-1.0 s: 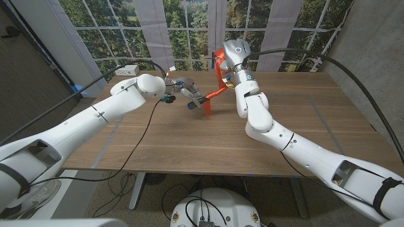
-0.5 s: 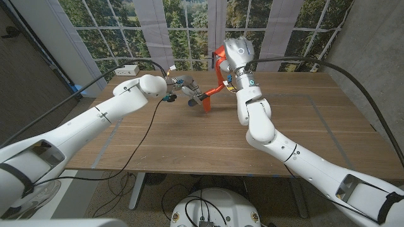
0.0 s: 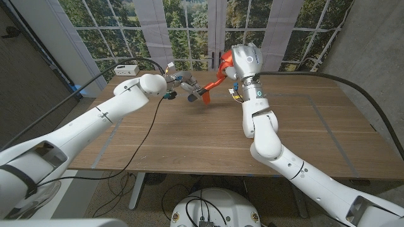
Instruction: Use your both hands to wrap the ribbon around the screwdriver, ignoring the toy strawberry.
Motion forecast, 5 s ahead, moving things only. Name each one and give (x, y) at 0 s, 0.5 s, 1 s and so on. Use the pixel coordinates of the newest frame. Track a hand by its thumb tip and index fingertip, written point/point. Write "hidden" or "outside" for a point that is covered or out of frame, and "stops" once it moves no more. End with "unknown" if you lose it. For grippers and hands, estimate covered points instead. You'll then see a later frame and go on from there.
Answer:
blue-handled screwdriver: (203, 90) (204, 87) (206, 84) (207, 83) (207, 83) (206, 84) (204, 89) (200, 94) (197, 100) (196, 105) (195, 110)
red satin ribbon: (229, 80) (233, 86) (235, 91) (235, 95) (235, 96) (235, 98) (234, 102) (231, 107) (229, 111) (229, 114) (228, 117)
left robot hand: (200, 98)/(203, 90) (201, 93)/(203, 85) (202, 90)/(204, 82) (204, 89)/(205, 81) (204, 89)/(205, 81) (203, 91)/(205, 83) (199, 96)/(201, 88) (194, 101)/(197, 94) (191, 105)/(194, 98) (189, 110)/(192, 103) (188, 115)/(191, 108)
right robot hand: (227, 67)/(232, 59) (236, 78)/(240, 70) (238, 88)/(244, 82) (238, 97)/(245, 92) (240, 102)/(246, 97) (242, 104)/(247, 100) (241, 108)/(247, 104) (239, 113)/(245, 109) (236, 117)/(242, 113) (235, 120)/(241, 114) (234, 120)/(239, 113)

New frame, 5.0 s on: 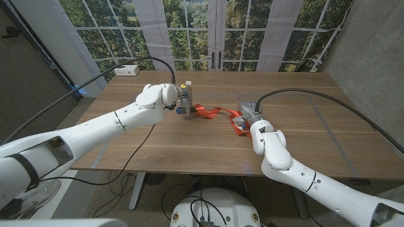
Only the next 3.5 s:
blue-handled screwdriver: (195, 110) (195, 110) (193, 115) (191, 122) (190, 127) stops
red satin ribbon: (228, 117) (228, 117) (227, 120) (226, 122) (224, 123) stops
left robot hand: (188, 115)/(191, 108) (187, 114)/(191, 108) (188, 112)/(190, 105) (190, 108)/(190, 97) (195, 100)/(193, 85) (200, 89)/(194, 72) (197, 77)/(187, 65) (188, 67)/(178, 61)
right robot hand: (234, 120)/(239, 113) (233, 120)/(238, 113) (231, 124)/(237, 113) (227, 123)/(236, 109) (223, 116)/(233, 105) (224, 104)/(230, 98) (234, 91)/(233, 88) (244, 88)/(241, 76)

